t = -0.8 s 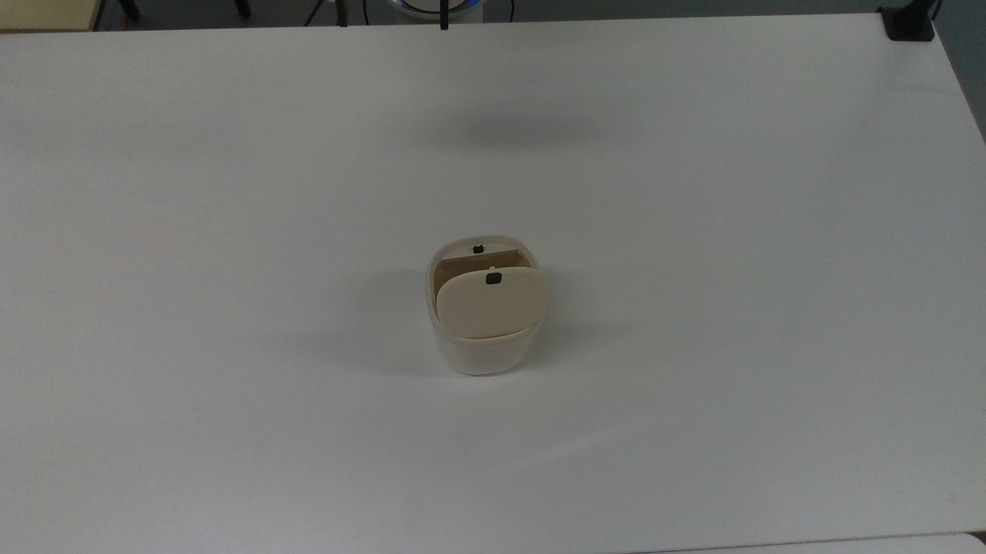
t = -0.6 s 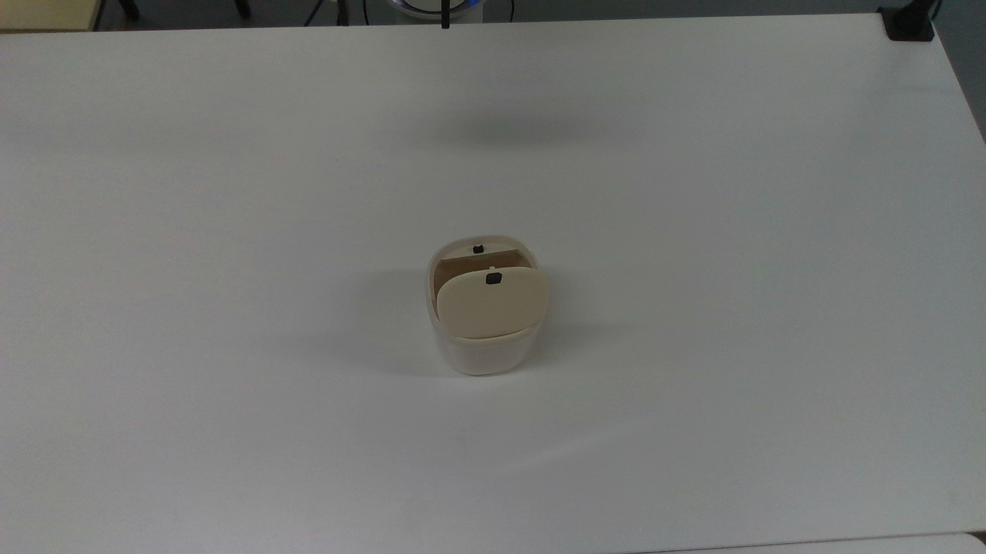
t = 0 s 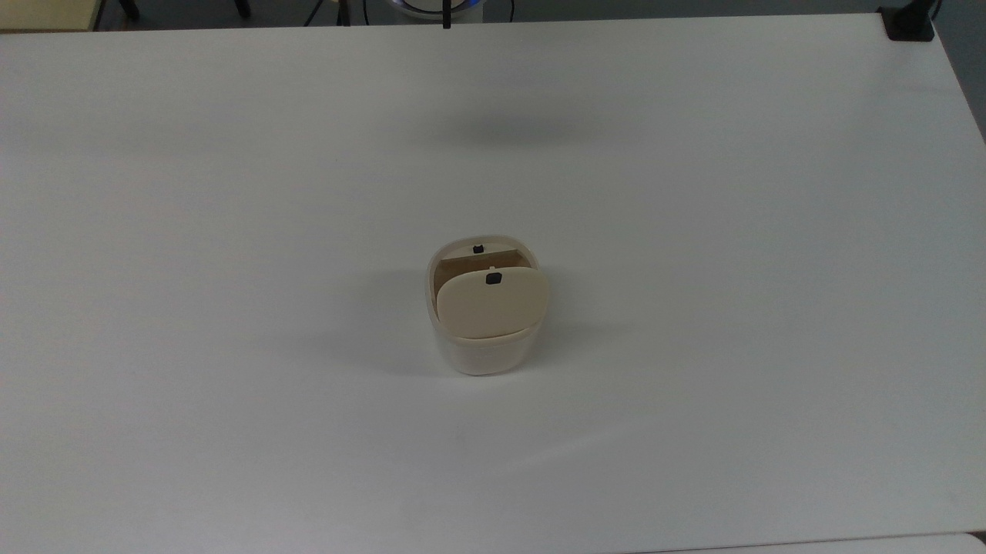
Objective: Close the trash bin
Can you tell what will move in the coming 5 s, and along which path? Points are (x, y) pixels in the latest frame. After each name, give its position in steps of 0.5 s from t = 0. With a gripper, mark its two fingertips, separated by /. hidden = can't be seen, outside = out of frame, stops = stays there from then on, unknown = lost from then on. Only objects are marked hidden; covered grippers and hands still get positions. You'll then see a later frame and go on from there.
gripper: (352, 23)/(442, 26) (352, 23)/(442, 26) (353, 24)/(443, 27) (354, 20)/(443, 23) (357, 30)/(447, 32) (392, 119)/(482, 134) (464, 236)/(523, 255) (519, 294)/(520, 294) (507, 307)/(508, 307) (503, 310)/(503, 310) (483, 290)/(484, 290)

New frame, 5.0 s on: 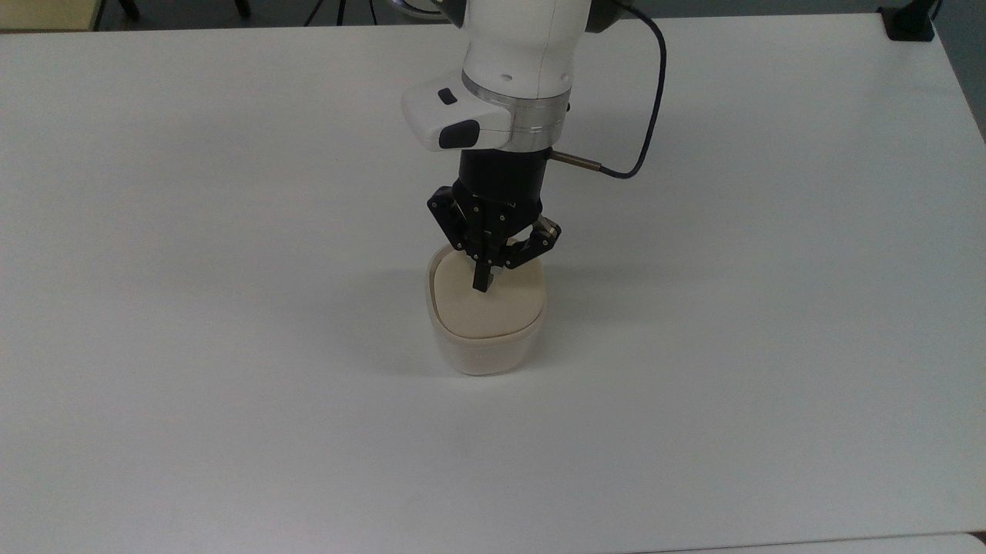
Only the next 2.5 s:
gripper: (481, 288)/(482, 288) (470, 278)/(471, 278) (474, 277)/(475, 277) (473, 277)/(474, 277) (440, 194)/(455, 200) (399, 55)/(477, 84)

